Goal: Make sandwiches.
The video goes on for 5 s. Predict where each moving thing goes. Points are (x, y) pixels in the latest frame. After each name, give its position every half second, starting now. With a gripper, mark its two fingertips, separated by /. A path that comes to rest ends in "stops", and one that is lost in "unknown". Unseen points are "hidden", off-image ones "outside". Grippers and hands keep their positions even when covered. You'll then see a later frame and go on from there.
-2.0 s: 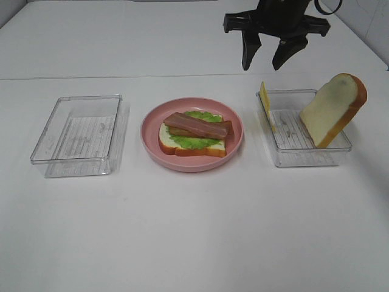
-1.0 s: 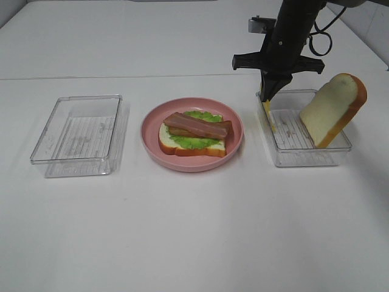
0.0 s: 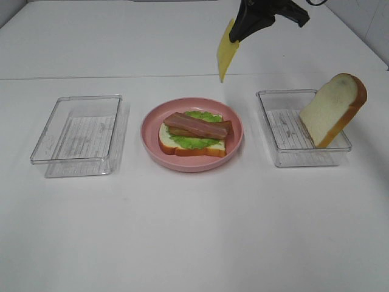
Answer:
yellow cheese slice: (227, 50) (191, 73) (176, 113) (185, 117) (196, 123) (200, 128) stops
white bread slice: (333, 110) (333, 110) (333, 110) (333, 110) (333, 110) (333, 110) (333, 110) (333, 110) (333, 110) (333, 110) (328, 102)
black robot gripper: (231, 41)/(234, 42) (190, 64)/(193, 65) (177, 104)/(181, 105) (192, 111)/(198, 111) (192, 111)/(216, 111) (192, 107)/(228, 107) (230, 76)/(269, 76) (298, 29)/(340, 34) (325, 57)/(368, 64) (332, 83)/(372, 90) (327, 89)/(360, 93)

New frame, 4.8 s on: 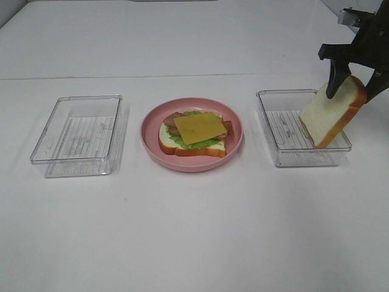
white bread slice: (333, 111) (321, 88) (309, 65) (215, 68) (177, 101) (181, 118) (186, 126) stops
black robot gripper: (329, 98)/(365, 103) (325, 76)/(353, 77) (322, 54)/(342, 52) (228, 59)/(246, 62) (188, 92)/(204, 97) (191, 109)/(210, 116) (203, 104)/(236, 115) (240, 87)/(284, 91) (298, 101)/(351, 98) outside outside

